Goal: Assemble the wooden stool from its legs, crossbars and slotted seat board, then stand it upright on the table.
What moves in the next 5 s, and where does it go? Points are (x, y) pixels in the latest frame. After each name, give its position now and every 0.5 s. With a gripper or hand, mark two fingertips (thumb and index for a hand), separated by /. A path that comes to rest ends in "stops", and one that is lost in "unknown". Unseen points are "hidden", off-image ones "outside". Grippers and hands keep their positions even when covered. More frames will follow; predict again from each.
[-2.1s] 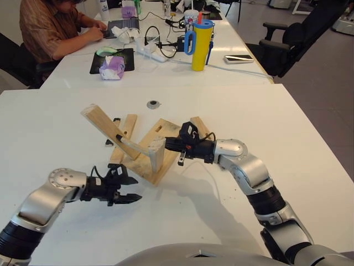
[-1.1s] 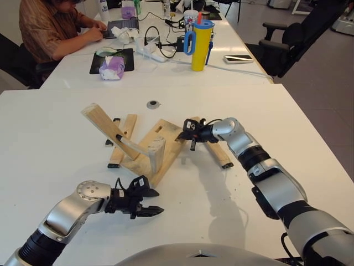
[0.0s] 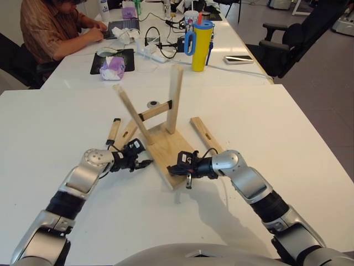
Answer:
slotted wooden seat board with two braced legs: (163, 135) (176, 134) stops
short wooden crossbar with black ends: (113, 132) (113, 132) (113, 132) (113, 131) (113, 131) (107, 127) (127, 60) (171, 57) (178, 75) (187, 83) (224, 109)
left gripper: (144, 149)/(153, 161) (142, 127)/(155, 137) (100, 123)/(111, 124) (104, 129)/(113, 129) (109, 133)/(122, 134) (102, 130)/(112, 131) (118, 64)/(131, 70) (160, 59)/(171, 69) (171, 74)/(180, 85) (171, 83)/(182, 97) (172, 120)/(183, 139)
right gripper: (167, 170)/(167, 167) (158, 163)/(158, 161) (164, 145)/(165, 142) (164, 145)/(165, 144) (162, 146)/(163, 145) (168, 136)/(170, 134) (172, 89)/(174, 88) (183, 52)/(188, 50) (189, 44)/(195, 43) (198, 57)/(206, 55) (232, 89)/(239, 85)

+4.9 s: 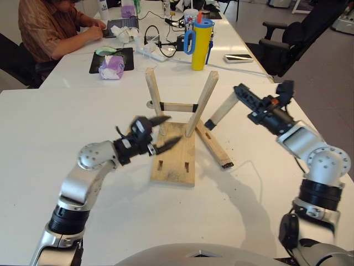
slotted wooden seat board with two braced legs: (176, 134) (176, 130) (167, 118) (170, 122) (171, 123) stops
short wooden crossbar with black ends: (225, 109) (221, 112) (214, 114) (217, 123) (216, 122) (214, 120) (213, 123) (212, 129) stops
left gripper: (171, 117)/(182, 137) (175, 134)/(185, 147) (163, 127)/(174, 132) (162, 136)/(174, 141) (162, 136)/(175, 141) (163, 136)/(175, 141) (163, 136)/(175, 141) (164, 141)/(175, 146) (164, 142)/(176, 147) (165, 141)/(176, 147) (166, 140)/(179, 146)
right gripper: (233, 88)/(241, 84) (225, 94)/(231, 90) (216, 98)/(222, 93) (219, 108)/(225, 104) (218, 107)/(224, 103) (216, 105)/(222, 101) (214, 108)/(220, 104) (211, 117)/(217, 114) (208, 102)/(216, 98) (205, 79)/(217, 75) (200, 93)/(210, 89)
hand on the left: (101, 30)/(103, 35) (101, 31)/(103, 35) (99, 32)/(102, 36) (101, 32)/(103, 36) (101, 32)/(104, 36) (102, 33)/(105, 37) (102, 33)/(105, 37) (105, 39)/(108, 43) stops
hand on the right: (101, 26)/(105, 28) (101, 27)/(105, 29) (99, 28)/(103, 30) (101, 28)/(105, 30) (99, 27)/(104, 30) (97, 28)/(100, 30) (97, 28)/(101, 30) (101, 34)/(105, 37) (102, 35)/(106, 38) stops

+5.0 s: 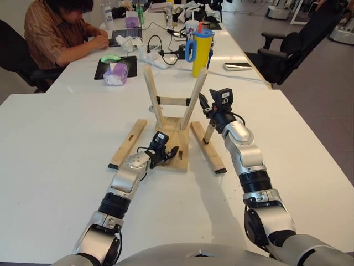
slotted wooden seat board with two braced legs: (171, 126) (172, 123) (170, 122) (174, 122) stops
short wooden crossbar with black ends: (210, 131) (210, 129) (208, 128) (210, 128) (215, 124) (225, 107) (218, 98) (210, 90) (201, 90) (188, 102) (175, 114)
slotted wooden stool leg: (208, 146) (209, 145) (207, 144) (208, 144) (210, 140) (212, 123) (197, 118) (182, 114) (169, 113) (158, 120) (147, 126)
left gripper: (166, 140)/(179, 146) (166, 138)/(182, 143) (148, 144)/(157, 163) (155, 154)/(161, 172) (157, 155)/(163, 172) (148, 124)/(159, 137) (154, 114)/(163, 122) (160, 104)/(166, 108) (160, 100)/(166, 103) (151, 108)/(158, 114) (142, 115)/(150, 124)
right gripper: (200, 93)/(210, 89) (210, 70)/(224, 65) (230, 139)/(244, 136) (216, 147)/(230, 142) (207, 149)/(220, 144) (211, 133)/(223, 131) (202, 132)/(212, 128) (194, 132)/(201, 125) (188, 136)/(193, 127) (186, 148)/(191, 137) (184, 160)/(188, 147)
hand on the left: (106, 39)/(109, 44) (103, 31)/(106, 35) (100, 30)/(103, 35) (100, 30)/(103, 35) (100, 29)/(103, 34) (98, 28)/(100, 32) (98, 28)/(101, 32) stops
hand on the right: (103, 36)/(107, 39) (100, 27)/(103, 29) stops

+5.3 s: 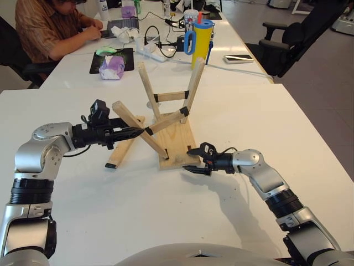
slotted wooden seat board with two braced legs: (175, 121) (175, 121) (172, 121) (170, 121) stops
short wooden crossbar with black ends: (167, 121) (175, 130) (173, 132) (169, 133) (165, 134) stops
slotted wooden stool leg: (126, 141) (126, 141) (124, 142) (124, 142) (124, 142) (110, 91) (140, 24) (182, 24) (209, 62) (235, 100) (238, 118)
left gripper: (137, 119)/(145, 130) (143, 121)/(152, 136) (129, 135)/(138, 152) (119, 143)/(130, 153) (112, 149)/(125, 152) (97, 109)/(112, 112) (120, 34)/(145, 39) (154, 29)/(180, 37) (173, 73)/(193, 84) (192, 117)/(206, 130) (194, 140)/(205, 155)
right gripper: (183, 167)/(186, 152) (181, 167)/(185, 153) (176, 167)/(181, 153) (171, 167)/(177, 153) (166, 167)/(173, 154) (179, 162)/(188, 151) (201, 138)/(211, 131) (221, 118)/(225, 113) (241, 108)/(236, 105) (260, 98)/(247, 96) (255, 100)/(242, 97)

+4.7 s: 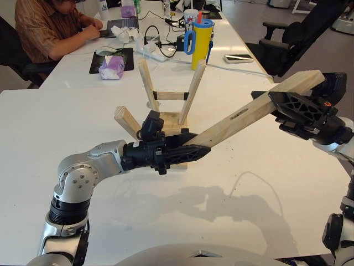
slotted wooden seat board with two braced legs: (169, 121) (169, 121) (169, 121) (169, 121) (167, 121) (166, 121) (163, 121) (159, 122) (160, 119) (160, 118) (162, 118)
short wooden crossbar with black ends: (165, 134) (166, 134) (166, 135) (166, 136) (166, 135) (165, 135) (160, 135) (155, 135) (156, 132) (156, 130) (159, 130)
slotted wooden stool leg: (136, 131) (136, 132) (136, 133) (137, 134) (136, 134) (136, 135) (131, 134) (126, 132) (127, 129) (128, 127) (131, 127)
slotted wooden stool leg: (246, 115) (233, 120) (219, 126) (207, 129) (201, 128) (195, 127) (188, 128) (181, 129) (183, 126) (184, 124) (186, 123)
left gripper: (199, 135)/(211, 149) (190, 143)/(201, 159) (181, 152)/(191, 168) (174, 159)/(183, 175) (176, 158)/(185, 174) (177, 157)/(187, 173) (176, 156)/(186, 172) (175, 156)/(186, 171) (160, 158)/(171, 173) (152, 157)/(163, 172) (153, 155)/(164, 170)
right gripper: (268, 94)/(252, 93) (246, 105)/(236, 101) (224, 116)/(220, 109) (205, 126)/(206, 115) (197, 128)/(197, 116) (189, 130)/(187, 116) (181, 132)/(181, 118) (172, 133)/(174, 120) (176, 125)/(182, 109) (196, 68)/(202, 57) (180, 53)/(187, 48)

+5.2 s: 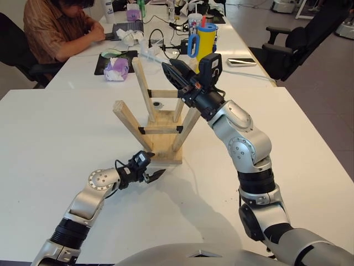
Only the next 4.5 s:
slotted wooden seat board with two braced legs: (164, 118) (162, 119) (161, 120) (164, 118) (166, 117) (166, 114) (167, 115) (187, 129) (198, 137) (206, 142)
short wooden crossbar with black ends: (161, 130) (158, 131) (157, 131) (160, 129) (161, 128) (160, 126) (155, 126) (155, 127) (158, 128) (161, 128)
slotted wooden stool leg: (133, 126) (131, 127) (130, 128) (133, 125) (135, 123) (132, 120) (129, 118) (141, 112) (150, 112) (157, 113)
slotted wooden stool leg: (188, 123) (184, 125) (183, 126) (185, 124) (187, 123) (186, 122) (181, 125) (172, 138) (167, 145) (164, 150)
left gripper: (155, 154)/(166, 169) (156, 153)/(167, 168) (157, 152)/(169, 166) (161, 148)/(172, 160) (161, 146)/(173, 159) (157, 146)/(169, 160) (141, 151)/(153, 165) (137, 148)/(150, 158) (134, 155)/(149, 164) (131, 164)/(148, 174)
right gripper: (162, 63)/(170, 59) (172, 73)/(180, 70) (180, 81)/(188, 79) outside (169, 63)/(176, 60) (203, 48)/(207, 46) (172, 97)/(175, 95) (168, 126)/(170, 123) (193, 147)/(196, 145) (224, 167)/(227, 165)
hand on the left: (102, 33)/(105, 38) (100, 37)/(103, 42) (99, 40)/(102, 44) (102, 39)/(105, 43) (104, 39)/(107, 43) (100, 32)/(103, 36) (101, 30)/(104, 34) (103, 30)/(106, 35) (101, 31)/(104, 36) (98, 32)/(101, 36)
hand on the right: (98, 29)/(102, 32) (96, 33)/(100, 36) (95, 36)/(99, 39) (99, 34)/(103, 37) (100, 34)/(104, 36) (97, 27)/(101, 30) stops

